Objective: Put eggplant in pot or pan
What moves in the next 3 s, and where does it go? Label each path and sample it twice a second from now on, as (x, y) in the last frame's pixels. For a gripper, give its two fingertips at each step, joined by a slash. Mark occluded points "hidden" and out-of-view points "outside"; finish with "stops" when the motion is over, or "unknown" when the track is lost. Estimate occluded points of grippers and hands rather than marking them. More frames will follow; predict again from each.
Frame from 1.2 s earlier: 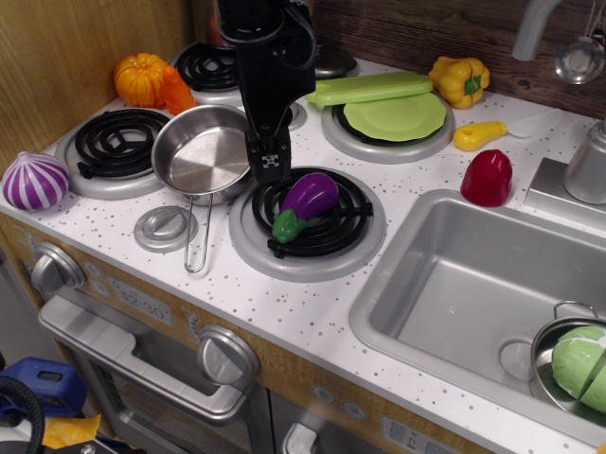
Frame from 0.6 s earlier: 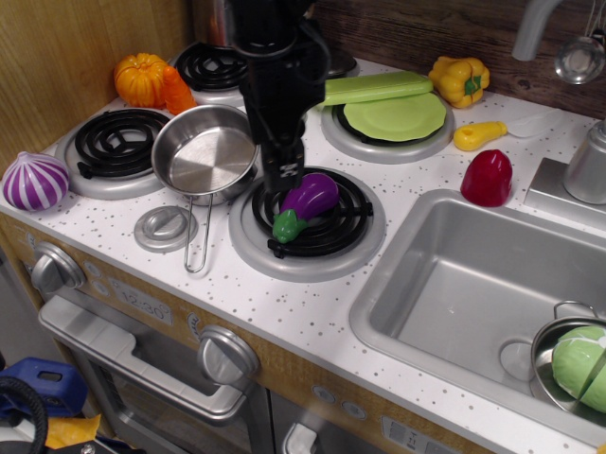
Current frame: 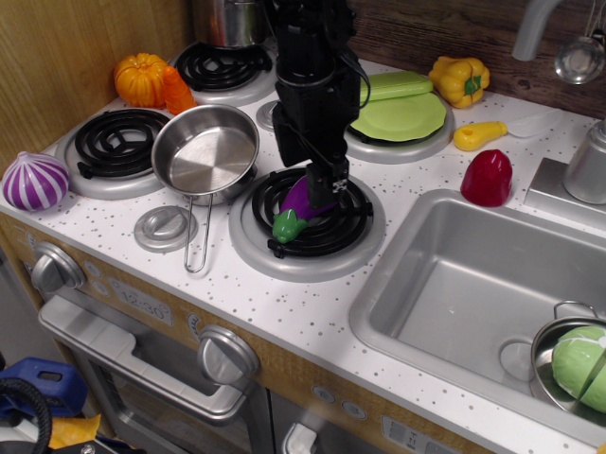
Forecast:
purple toy eggplant: (307, 204) (306, 206) (306, 209) (296, 192) (260, 163) (220, 134) (196, 117)
black robot gripper: (324, 204)/(290, 165) (334, 218)/(300, 181) (337, 227)/(305, 191) (327, 209)/(298, 176) (286, 182)/(263, 149) (239, 154)/(224, 123) (210, 138)/(201, 108)

